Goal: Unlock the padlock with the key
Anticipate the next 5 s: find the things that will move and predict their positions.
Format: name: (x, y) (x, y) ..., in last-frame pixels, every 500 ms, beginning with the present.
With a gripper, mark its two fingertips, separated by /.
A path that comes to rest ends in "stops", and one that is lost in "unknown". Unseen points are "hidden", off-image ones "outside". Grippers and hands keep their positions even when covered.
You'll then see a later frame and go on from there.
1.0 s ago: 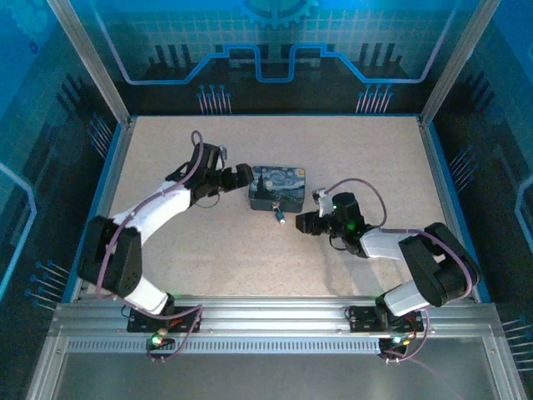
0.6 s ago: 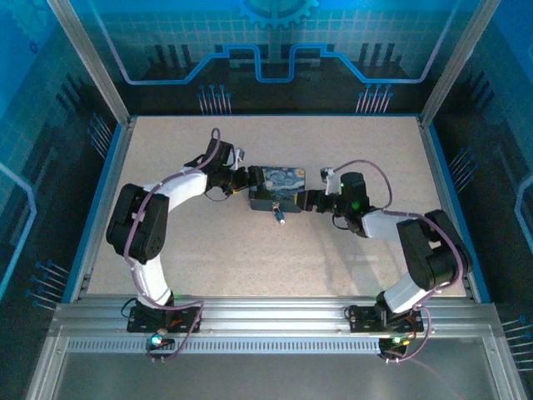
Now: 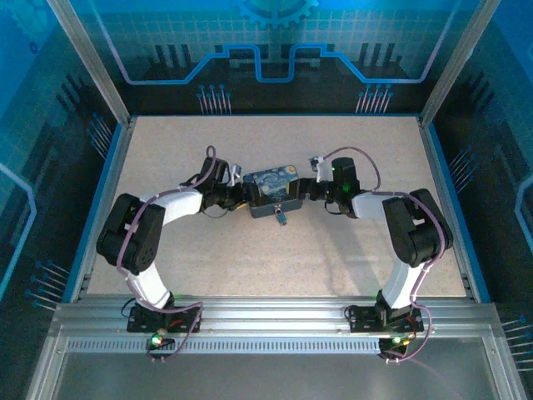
small blue padlock with key: (281, 217) (284, 220) (285, 221) (284, 220) (284, 221) (285, 223) (287, 222) (290, 221) (292, 219) (292, 217) (293, 214)
robot's left gripper: (248, 202)/(260, 196) (248, 214)/(259, 208) (239, 199)/(254, 193) (239, 187)/(255, 181) (242, 189)/(256, 184) (241, 193)/(255, 188) (236, 205)/(251, 199) (246, 192)/(265, 192) (274, 208)/(291, 211) (274, 215)/(291, 217) (274, 215)/(291, 217)
robot's right gripper: (287, 187)/(299, 186) (299, 188)/(313, 185) (291, 224)/(299, 221) (284, 221)/(290, 220) (284, 221)/(289, 220) (286, 221)/(287, 221) (290, 222)/(290, 222) (293, 221)/(293, 221) (297, 219)/(297, 219) (296, 217)/(296, 217) (297, 214)/(297, 214)

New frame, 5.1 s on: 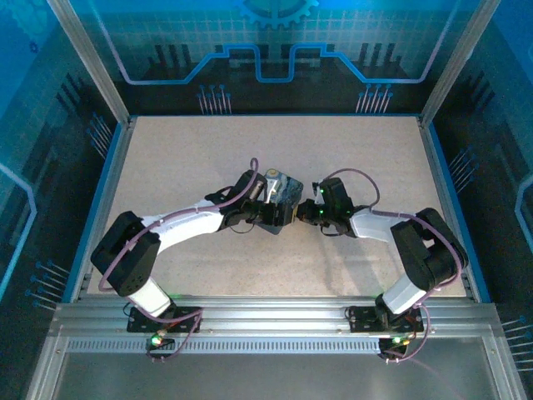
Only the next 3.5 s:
small blue padlock with key: (293, 213) (308, 209) (304, 227) (297, 247) (301, 250) stops
robot's left gripper: (274, 215)/(290, 217) (272, 214)/(291, 217) (239, 189)/(262, 188) (229, 193)/(252, 192) (222, 193)/(245, 190) (185, 185)/(212, 178) (165, 202)/(195, 198) (171, 197)/(200, 196)
robot's right gripper: (298, 212)/(298, 212) (312, 208)/(312, 208) (305, 230)/(305, 230) (301, 247)/(301, 247) (304, 247)/(310, 248) (332, 209)/(351, 210) (357, 202)/(386, 202) (352, 190)/(380, 188)

